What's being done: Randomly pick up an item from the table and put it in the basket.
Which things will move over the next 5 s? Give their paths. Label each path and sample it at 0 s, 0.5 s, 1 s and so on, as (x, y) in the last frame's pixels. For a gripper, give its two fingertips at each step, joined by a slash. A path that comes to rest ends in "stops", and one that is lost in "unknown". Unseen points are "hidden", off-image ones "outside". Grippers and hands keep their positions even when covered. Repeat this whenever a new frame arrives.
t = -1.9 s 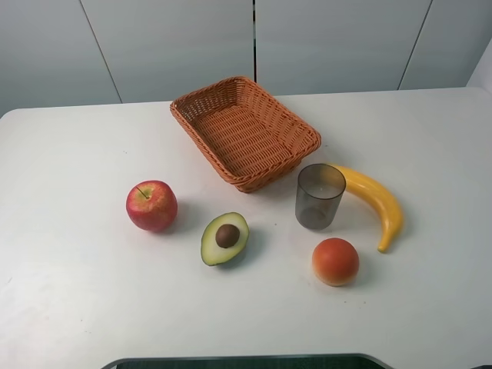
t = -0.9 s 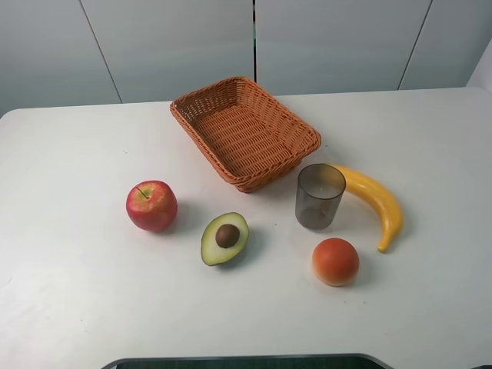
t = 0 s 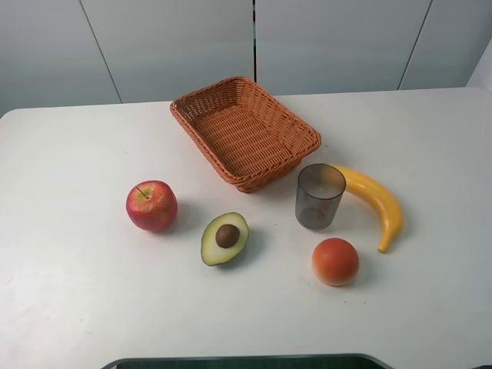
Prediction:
halved avocado with brown pit: (224, 239) (224, 239) (224, 239) (224, 239) (224, 239) (224, 239) (224, 239) (224, 239) (223, 239) (216, 230) (218, 208)
black two-finger robot gripper: outside outside (293, 168)/(370, 163) (243, 200)/(316, 193) (192, 232)/(262, 223) (187, 239)/(254, 232) (191, 240)/(255, 236) (196, 241)/(253, 238) (200, 241)/(247, 238) (192, 230)/(240, 225) (194, 211)/(242, 199)

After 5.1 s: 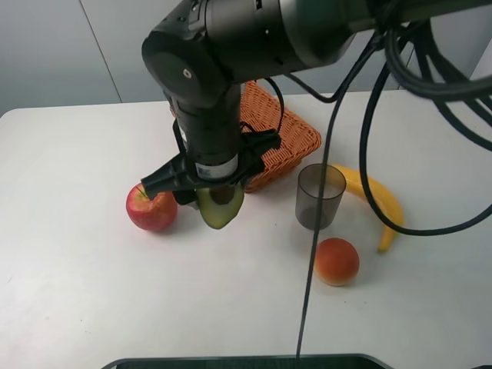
halved avocado with brown pit: (221, 200) (234, 141) (251, 105) (252, 122) (254, 139) (247, 145) (250, 144) (253, 144) stops
black two-finger robot gripper: (197, 204)/(244, 190) (213, 149)/(254, 130) (233, 110)/(267, 95) (234, 124)/(271, 107) (234, 139)/(275, 119) (239, 137)/(292, 112) (272, 127)/(332, 112) (372, 142)/(431, 139) (482, 150)/(490, 151) outside outside

